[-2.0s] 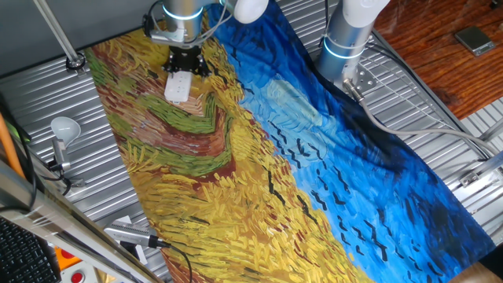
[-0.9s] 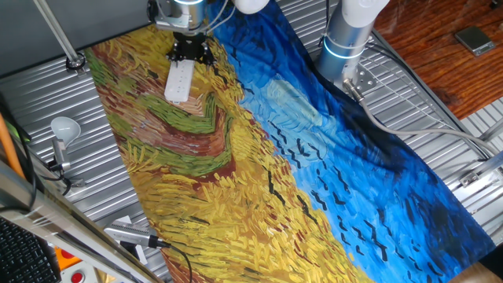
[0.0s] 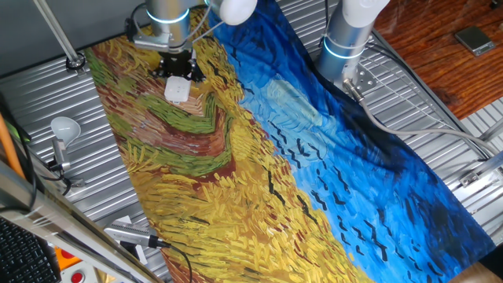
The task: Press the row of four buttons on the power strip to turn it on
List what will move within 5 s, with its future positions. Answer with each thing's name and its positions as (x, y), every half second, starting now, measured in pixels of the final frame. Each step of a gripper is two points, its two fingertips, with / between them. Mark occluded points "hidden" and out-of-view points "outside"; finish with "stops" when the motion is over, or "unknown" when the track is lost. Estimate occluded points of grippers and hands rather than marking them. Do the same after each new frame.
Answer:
black two-finger gripper: (156, 75)/(199, 80) (159, 79)/(201, 85) (161, 80)/(204, 86) (162, 81)/(204, 87) (163, 83)/(204, 88) (167, 84)/(199, 88) (168, 84)/(199, 88) (167, 81)/(201, 86) (165, 74)/(204, 80) (164, 72)/(205, 78) (162, 79)/(204, 85)

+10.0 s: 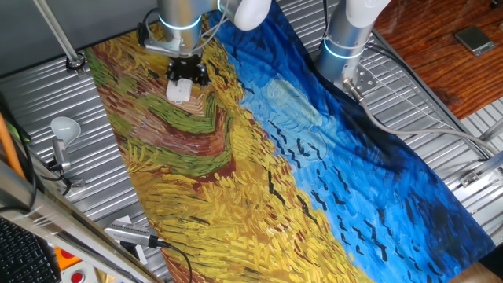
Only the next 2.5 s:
black two-finger gripper: (171, 79)/(204, 84) (171, 88)/(205, 93) (171, 89)/(204, 94) (170, 97)/(204, 101) (170, 105)/(204, 109) (170, 112)/(204, 116)

